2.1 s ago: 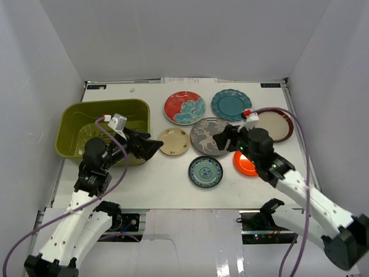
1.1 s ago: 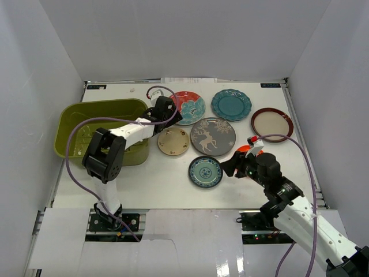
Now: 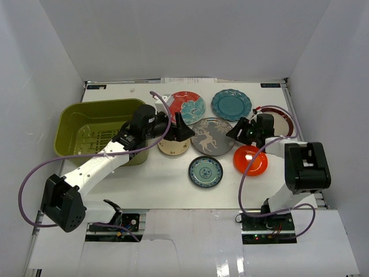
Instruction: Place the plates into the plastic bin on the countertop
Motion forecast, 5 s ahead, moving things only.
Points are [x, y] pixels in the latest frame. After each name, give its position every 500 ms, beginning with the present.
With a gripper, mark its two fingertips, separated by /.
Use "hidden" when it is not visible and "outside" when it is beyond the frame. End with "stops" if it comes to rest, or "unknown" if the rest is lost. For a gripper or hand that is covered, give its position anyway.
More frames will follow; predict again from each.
gray reindeer plate: [213, 137] [211, 136] [217, 126] [211, 138] [198, 132] [150, 99] [111, 114] [112, 131] [117, 134] [122, 137] [122, 138]
robot's left gripper: [182, 130]/[194, 133] [180, 137]/[193, 139] [179, 138]/[192, 138] [185, 138]/[191, 138] [183, 134]/[183, 134] [126, 104]/[126, 104] [96, 124]/[96, 124] [100, 139]/[100, 139] [97, 141]/[106, 126] [107, 123]/[115, 111] [130, 112]/[138, 103]
robot's right gripper: [227, 134]/[235, 138] [228, 136]/[228, 136] [238, 127]/[238, 127] [233, 137]/[233, 137] [223, 140]/[226, 141] [221, 138]/[225, 139] [216, 137]/[224, 138] [203, 123]/[212, 127] [198, 116]/[205, 122] [194, 113]/[194, 113] [203, 103]/[203, 104]

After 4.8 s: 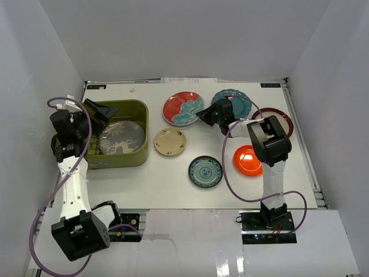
red and teal floral plate: [183, 109] [191, 106] [193, 120] [159, 113] [126, 127] [115, 133] [118, 133] [121, 133] [119, 137] [118, 139] [118, 139]
maroon-rimmed cream plate: [272, 125] [272, 125] [272, 125] [272, 125] [272, 125] [272, 125] [272, 125] [272, 125] [272, 125] [269, 125] [263, 115]
robot's left gripper: [110, 120]/[118, 108] [154, 108]/[163, 101] [175, 111]/[176, 110] [143, 111]/[144, 110] [95, 127]/[95, 126] [98, 137]/[99, 136] [94, 138]/[106, 124] [102, 133]/[116, 122] [97, 141]/[110, 127] [100, 129]/[114, 117] [134, 112]/[145, 109]
robot's right gripper: [197, 113]/[198, 113] [212, 101]/[212, 101] [213, 127]/[213, 127] [213, 133]/[218, 134] [217, 149]/[225, 148] [218, 147]/[228, 148] [226, 144]/[233, 148] [256, 137]/[260, 143] [274, 141]/[277, 152] [276, 136]/[276, 138] [278, 135]/[278, 135]

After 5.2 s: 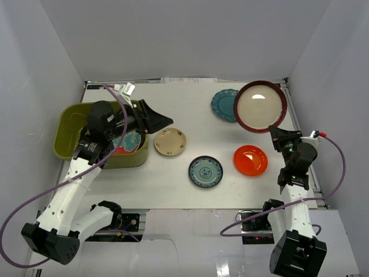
maroon-rimmed cream plate: [260, 107] [226, 124] [211, 134] [192, 125] [145, 105] [112, 117] [112, 134] [111, 137] stops
robot's left gripper: [162, 120]/[172, 119] [179, 129]/[193, 128] [187, 128]/[195, 127] [185, 127]/[187, 127] [128, 104]/[129, 103] [99, 130]/[100, 128] [93, 142]/[103, 126] [80, 143]/[92, 127] [117, 124]/[132, 116] [162, 135]/[173, 138] [168, 132]/[179, 135]
robot's right gripper: [271, 126]/[271, 126] [240, 136]/[240, 136] [230, 140]/[230, 140] [227, 139]/[231, 142] [227, 142]/[232, 142] [225, 149]/[231, 149] [225, 150]/[231, 150] [228, 145]/[238, 151] [240, 124]/[249, 134] [243, 110]/[246, 117] [242, 113]/[242, 113]

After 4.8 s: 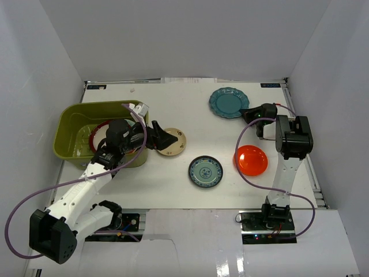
teal scalloped plate: [229, 103] [226, 115] [221, 128] [217, 134] [188, 126] [140, 109] [107, 127] [109, 131] [114, 133] [117, 135] [116, 135]
robot's left gripper: [166, 135]/[177, 138] [173, 129]/[184, 129] [190, 132]/[204, 132] [198, 132]/[200, 132] [192, 132]/[193, 132] [125, 110]/[126, 109] [92, 130]/[93, 129] [92, 134]/[94, 132] [93, 143]/[107, 129] [100, 136]/[114, 124] [118, 134]/[130, 128]
robot's right gripper: [241, 111]/[241, 111] [247, 112]/[247, 112] [239, 134]/[239, 134] [235, 141]/[235, 141] [228, 143]/[231, 148] [227, 146]/[231, 149] [223, 156]/[228, 158] [220, 162]/[226, 163] [210, 162]/[217, 163] [189, 147]/[198, 146] [182, 141]/[185, 141]

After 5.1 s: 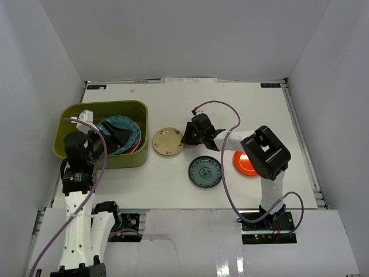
small beige plate: [168, 141] [209, 123] [238, 121] [236, 123] [240, 109] [200, 116] [153, 121] [126, 123] [114, 130] [112, 133] [112, 133]
small blue patterned plate: [206, 172] [206, 172] [206, 170] [207, 160] [181, 117] [126, 119] [109, 131] [111, 134] stops
robot's left gripper: [120, 135]/[131, 130] [158, 151]/[169, 150] [183, 170]/[195, 172] [194, 167]/[194, 167] [167, 119]/[167, 119] [106, 117]/[106, 117] [90, 136]/[94, 131] [87, 125]/[99, 111] [114, 109]/[128, 104] [160, 118]/[173, 118] [219, 155]/[232, 157]
robot's right gripper: [182, 140]/[184, 140] [218, 125]/[218, 125] [256, 127]/[256, 127] [252, 129]/[252, 129] [257, 116]/[257, 116] [228, 111]/[228, 111] [171, 112]/[171, 112] [145, 114]/[145, 114] [122, 121]/[132, 118] [214, 104]/[214, 104] [252, 123]/[252, 123]

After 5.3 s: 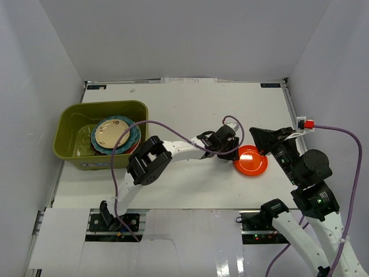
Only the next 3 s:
small orange plate: [250, 160] [234, 143] [189, 120] [117, 127] [114, 132] stops
robot's left gripper: [231, 157]/[238, 158] [230, 154]/[230, 154] [149, 100]/[149, 100] [99, 134]/[99, 134] [95, 138]/[105, 123] [134, 118]/[144, 115] [162, 123]/[171, 129]
robot's right gripper: [250, 127]/[250, 127] [247, 134]/[247, 134] [244, 135]/[244, 135] [229, 139]/[229, 139] [227, 140]/[228, 140] [233, 126]/[249, 124] [253, 116]/[273, 117]

